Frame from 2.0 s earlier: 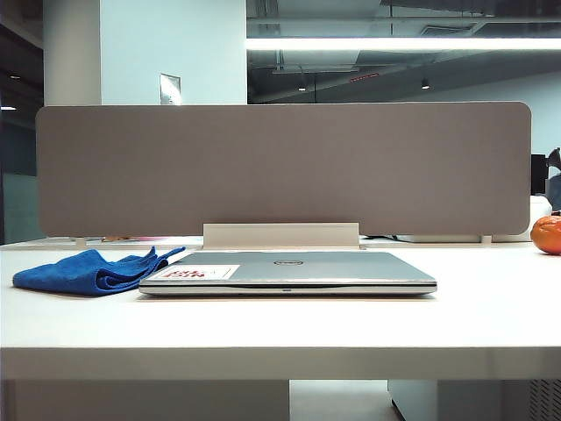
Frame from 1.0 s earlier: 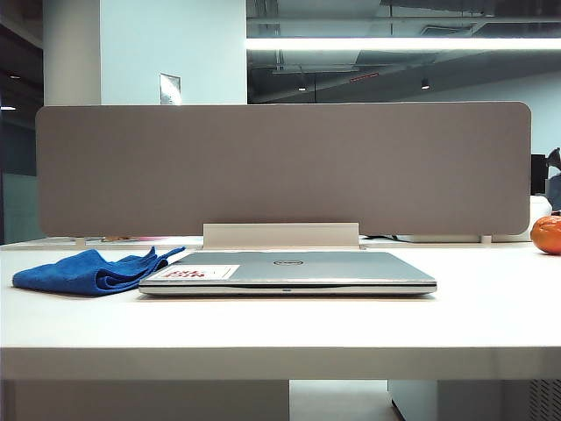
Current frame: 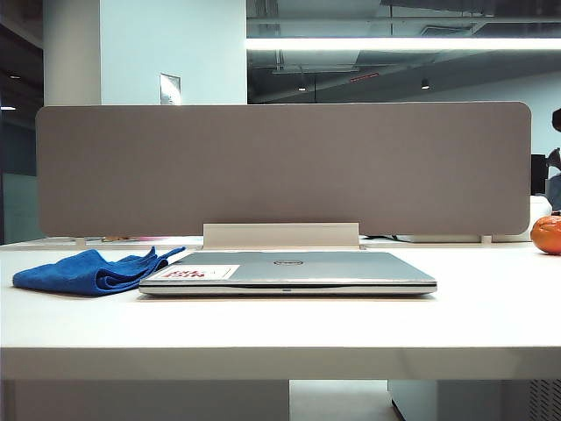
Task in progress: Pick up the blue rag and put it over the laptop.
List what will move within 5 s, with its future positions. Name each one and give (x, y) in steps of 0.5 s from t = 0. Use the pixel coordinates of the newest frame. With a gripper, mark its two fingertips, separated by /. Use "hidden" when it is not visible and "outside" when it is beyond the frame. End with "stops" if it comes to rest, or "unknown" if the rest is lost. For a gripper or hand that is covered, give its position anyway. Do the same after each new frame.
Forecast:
blue rag: (93, 273) (93, 273) (93, 273) (93, 273) (93, 273) (93, 273) (93, 273) (93, 273) (94, 271) (101, 241) (125, 200)
robot's left gripper: outside outside outside outside (29, 150)/(29, 150) (19, 224)/(34, 221) (7, 266)/(43, 260) (4, 286)/(40, 281) (24, 285)/(24, 285) (58, 208)/(59, 208) (117, 135)/(118, 134)

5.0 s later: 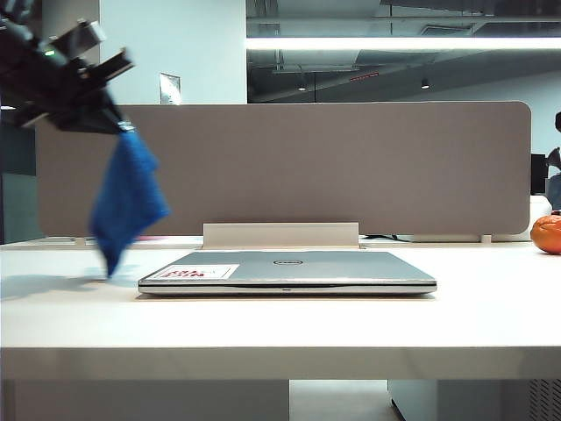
blue rag: (127, 197) (222, 165) (310, 159) (341, 206) (327, 232) (279, 250) (266, 254) stops
robot's left gripper: (129, 132)/(130, 131) (213, 91)/(214, 91) (297, 90)/(298, 90) (349, 153)/(350, 152) (281, 199)/(282, 199) (227, 228)/(228, 228) (197, 228)/(232, 233) (177, 164)/(178, 164) (125, 145)/(126, 145) (78, 131)/(80, 131) (18, 114)/(19, 113)

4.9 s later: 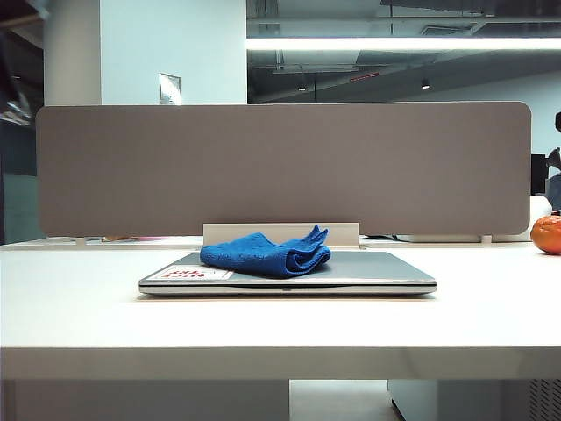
robot's left gripper: (29, 117)/(30, 117) outside outside outside outside outside stops

